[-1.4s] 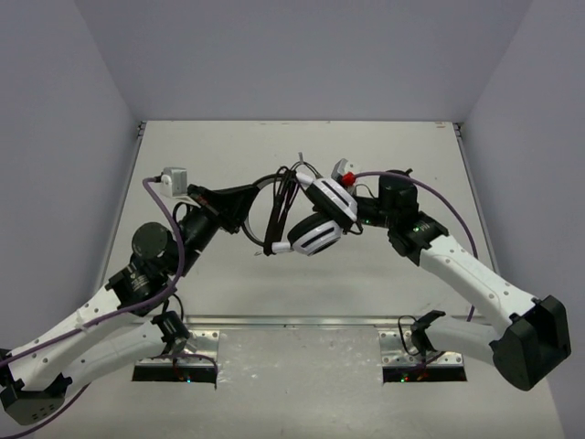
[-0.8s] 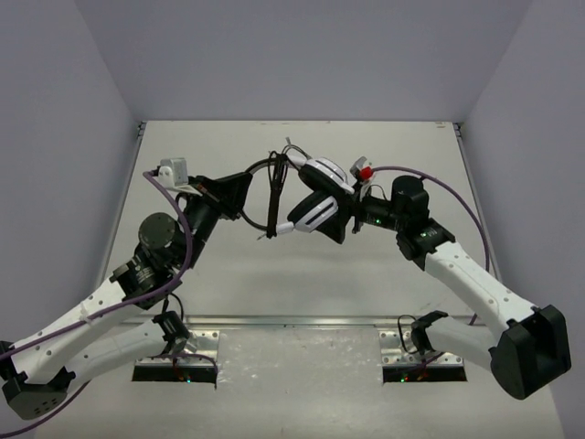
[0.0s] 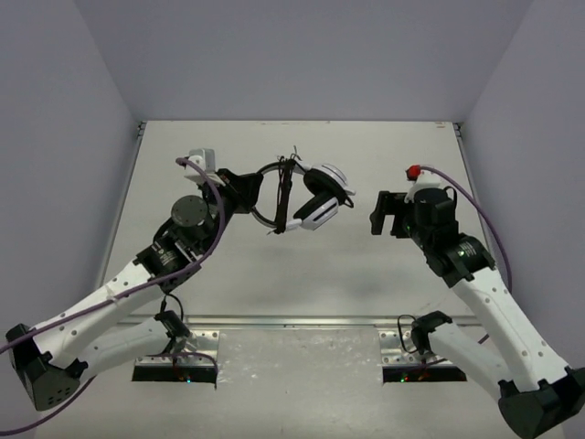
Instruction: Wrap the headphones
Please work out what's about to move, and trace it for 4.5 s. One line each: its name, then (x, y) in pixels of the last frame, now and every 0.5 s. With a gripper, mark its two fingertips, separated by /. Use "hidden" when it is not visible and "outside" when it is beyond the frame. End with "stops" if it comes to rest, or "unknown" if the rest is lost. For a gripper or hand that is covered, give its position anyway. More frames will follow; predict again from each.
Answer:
black and white headphones: (304, 195) (312, 200) (355, 230) (392, 243) (405, 248) stops
robot's left gripper: (255, 173)/(256, 173) (275, 180)/(276, 180) (327, 209)/(327, 209) (372, 216)/(373, 217) (382, 228)/(383, 228) (371, 229)/(380, 229) (299, 199)/(327, 190) (162, 224)/(194, 204) (132, 234)/(166, 216) (119, 239)/(150, 218)
robot's right gripper: (373, 215)/(407, 214) (395, 215)/(431, 212) (391, 246)/(422, 232) (395, 263)/(426, 246) (393, 267)/(424, 251) (392, 266)/(423, 250) (407, 259)/(443, 248) (446, 277)/(488, 271) (483, 294)/(527, 290) (485, 291)/(531, 290)

